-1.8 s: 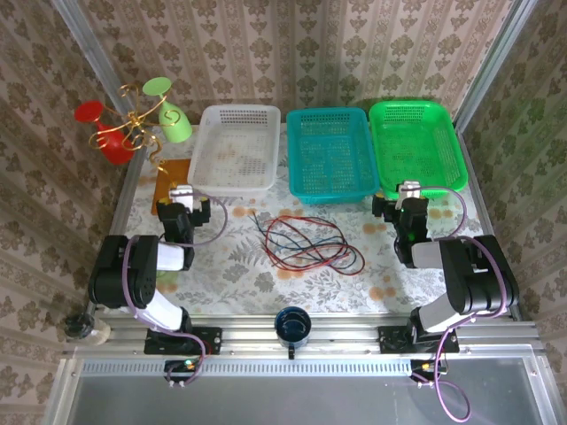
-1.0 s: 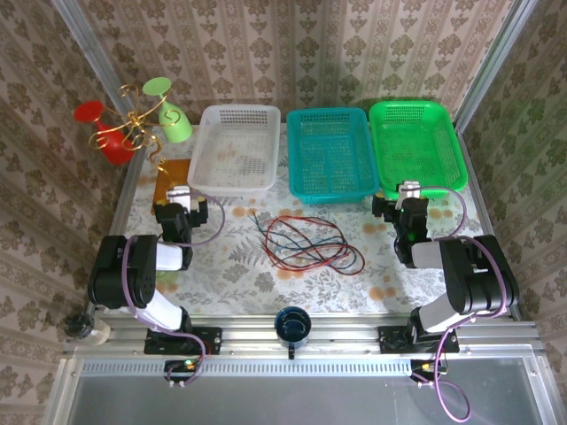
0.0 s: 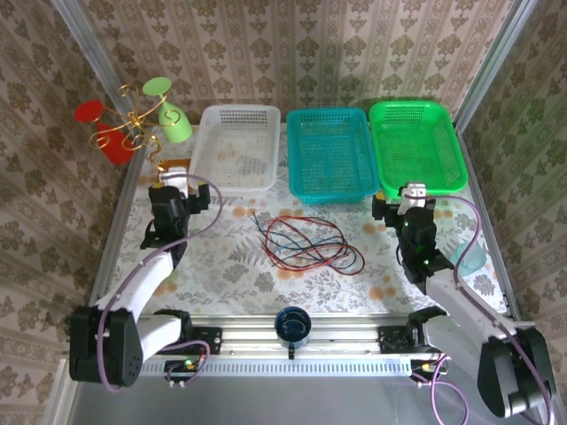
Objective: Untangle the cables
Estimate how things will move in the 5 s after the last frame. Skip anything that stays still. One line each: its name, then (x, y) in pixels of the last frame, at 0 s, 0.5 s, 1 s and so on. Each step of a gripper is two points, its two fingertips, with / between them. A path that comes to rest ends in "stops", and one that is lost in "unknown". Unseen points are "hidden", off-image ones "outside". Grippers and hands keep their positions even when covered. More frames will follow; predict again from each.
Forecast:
robot's left gripper: (165, 185)/(199, 184) (226, 232)/(248, 233) (256, 246)/(266, 246) (262, 240)/(266, 240) (261, 243)/(266, 243) (266, 241)/(266, 241) (266, 224)/(266, 224) (266, 221)/(266, 221) (267, 218)/(267, 218) (261, 216)/(262, 216) (224, 242)/(233, 237)
robot's right gripper: (382, 194)/(417, 195) (329, 220)/(361, 208) (315, 230)/(344, 217) (315, 231)/(344, 218) (315, 231)/(344, 218) (315, 231)/(344, 218) (298, 243)/(319, 227) (273, 232)/(284, 222) (269, 228)/(273, 224) (267, 227)/(270, 224) (264, 238)/(270, 233)

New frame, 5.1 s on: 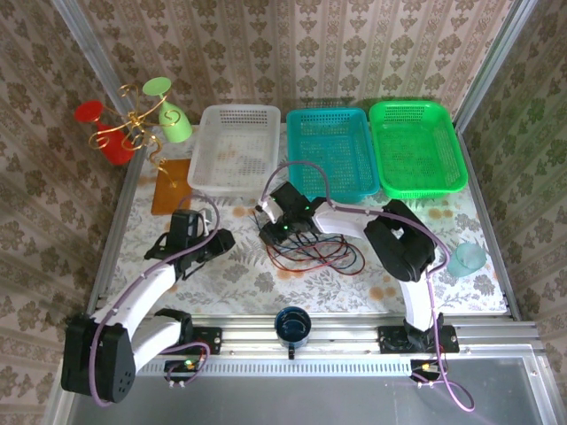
red cable: (299, 239) (299, 239) (297, 238) (301, 230) (297, 211) (291, 186) (291, 180) (292, 178) (293, 175) (289, 168) (285, 160)
black cable: (306, 239) (306, 239) (303, 238) (306, 231) (303, 214) (298, 193) (297, 187) (297, 184) (298, 181) (300, 173) (302, 163)
red cable: (303, 234) (303, 234) (301, 234) (299, 234) (295, 236) stops
robot's left gripper: (223, 244)/(232, 240) (225, 245)/(233, 240) (226, 245)/(234, 240) (240, 228)/(249, 224) (244, 180)/(253, 178) (254, 148)/(263, 151) (276, 147)/(281, 151) (288, 147)/(290, 149) (288, 142)/(288, 142) (283, 139)/(283, 140) (274, 125)/(274, 126)
robot's right gripper: (263, 238)/(270, 233) (263, 241)/(269, 236) (266, 239)/(266, 238) (274, 218)/(274, 218) (277, 177)/(277, 176) (283, 140)/(283, 140) (289, 132)/(289, 131) (290, 128)/(290, 128) (291, 126)/(291, 126) (294, 127)/(295, 127) (323, 117)/(324, 116)

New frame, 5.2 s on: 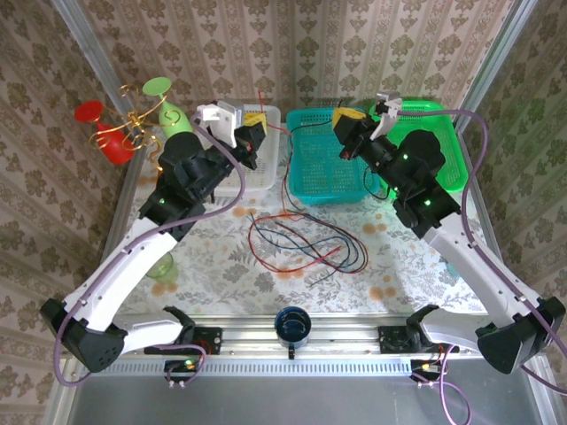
red cable: (283, 157) (268, 145) (244, 143) (221, 140) (224, 124) (236, 124) (244, 159) (241, 163) stops
black cable: (303, 159) (314, 139) (354, 127) (406, 123) (415, 108) (429, 91) (425, 116) (421, 135) (407, 157) (407, 166) (408, 172)
robot's left gripper: (262, 118)/(262, 118) (221, 108)/(221, 108) (170, 111)/(171, 111) (178, 103)/(178, 103) (188, 52)/(189, 52) (208, 68)/(209, 68) (248, 158)/(248, 158) (233, 147)/(254, 148) (224, 123)/(252, 123) (233, 124)/(263, 128) (238, 145)/(268, 150)
robot's right gripper: (337, 111)/(338, 111) (366, 106)/(366, 106) (417, 93)/(418, 93) (448, 71)/(450, 71) (460, 36)/(461, 36) (478, 8)/(479, 8) (459, 38)/(460, 38) (448, 64)/(449, 64) (434, 109)/(435, 109) (417, 136)/(417, 136) (403, 166)/(417, 168)

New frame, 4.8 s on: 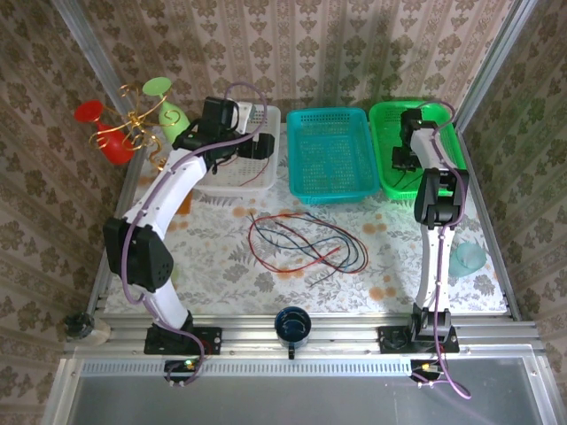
red cable: (285, 248) (285, 248) (285, 248) (285, 248) (286, 249) (286, 250) (280, 232) (281, 203) (282, 197) (280, 198) (264, 172)
red cable: (291, 236) (291, 236) (291, 236) (291, 236) (291, 236) (291, 237) (291, 232) (292, 220) (292, 217) (292, 218) (287, 201)
robot's left gripper: (239, 140)/(269, 145) (234, 147)/(264, 151) (228, 191)/(257, 193) (282, 239)/(300, 250) (311, 257)/(318, 264) (317, 266)/(317, 266) (311, 231)/(311, 231) (292, 175)/(292, 175) (293, 175)/(294, 175) (290, 176)/(290, 176) (254, 148)/(255, 148)
robot's right gripper: (405, 170)/(408, 170) (411, 140)/(434, 143) (366, 181)/(390, 180) (363, 225)/(384, 231) (376, 216)/(396, 225) (376, 215)/(395, 224) (369, 191)/(383, 199) (331, 183)/(339, 194) (297, 200)/(304, 216) (284, 203)/(284, 204) (290, 184)/(291, 185)

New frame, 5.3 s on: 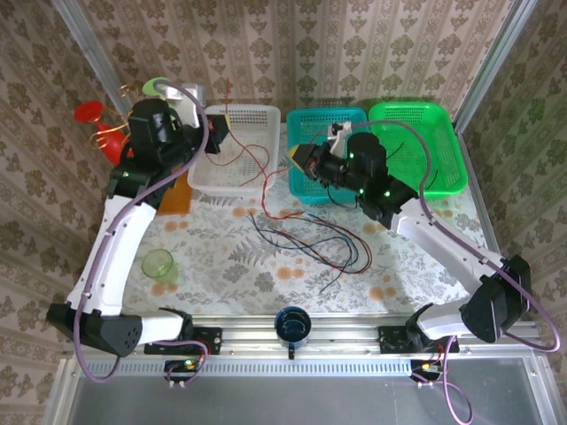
red cable: (252, 152) (200, 147) (147, 142) (119, 129) (183, 101) (210, 128) (236, 155) (243, 164) stops
red cable: (283, 188) (331, 163) (378, 139) (414, 121) (406, 125) (406, 106) (406, 88) (398, 88) (366, 82) (309, 73) (263, 103)
robot's left gripper: (226, 119)/(226, 119) (183, 110)/(183, 110) (129, 102)/(129, 102) (94, 84)/(95, 84) (150, 28)/(150, 28) (199, 22)/(200, 22) (235, 110)/(235, 110) (239, 155)/(241, 155) (234, 122)/(254, 124) (220, 129)/(243, 129) (200, 176)/(223, 173)
robot's right gripper: (290, 153)/(291, 154) (341, 116)/(341, 117) (404, 101)/(404, 102) (438, 89)/(438, 90) (434, 83)/(434, 84) (432, 71)/(432, 72) (438, 45)/(438, 46) (435, 43)/(435, 44) (396, 40)/(396, 41) (330, 5)/(330, 5) (276, 49)/(276, 50)

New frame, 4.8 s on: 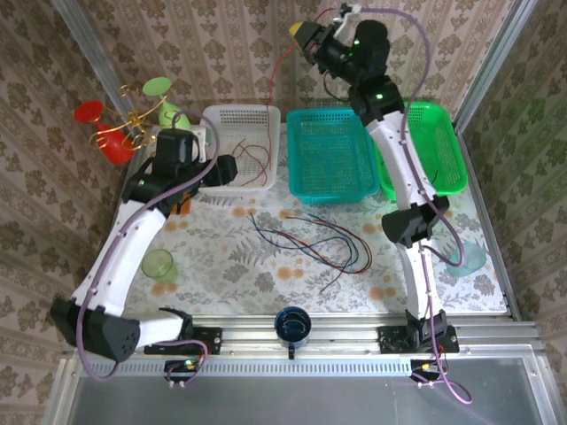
red cable: (278, 80) (253, 134) (248, 164) (246, 169) stops
blue cable: (307, 249) (307, 249) (307, 249) (307, 249) (307, 249) (307, 249) (307, 249) (307, 249) (307, 247) (308, 242) (310, 237)
robot's left gripper: (209, 168)/(231, 165) (197, 184)/(221, 180) (196, 188)/(219, 183) (198, 191)/(220, 186) (200, 191)/(222, 186) (215, 216)/(236, 211) (212, 235)/(231, 226) (207, 236)/(225, 226) (208, 236)/(226, 226) (208, 232)/(225, 222) (212, 199)/(229, 190)
robot's right gripper: (292, 29)/(292, 30) (265, 77)/(266, 77) (251, 160)/(252, 160) (245, 158)/(262, 162) (246, 131)/(273, 134) (282, 166)/(306, 158) (285, 237)/(294, 227) (274, 245)/(281, 234) (275, 249)/(281, 239) (279, 247)/(279, 246) (281, 233)/(281, 232)

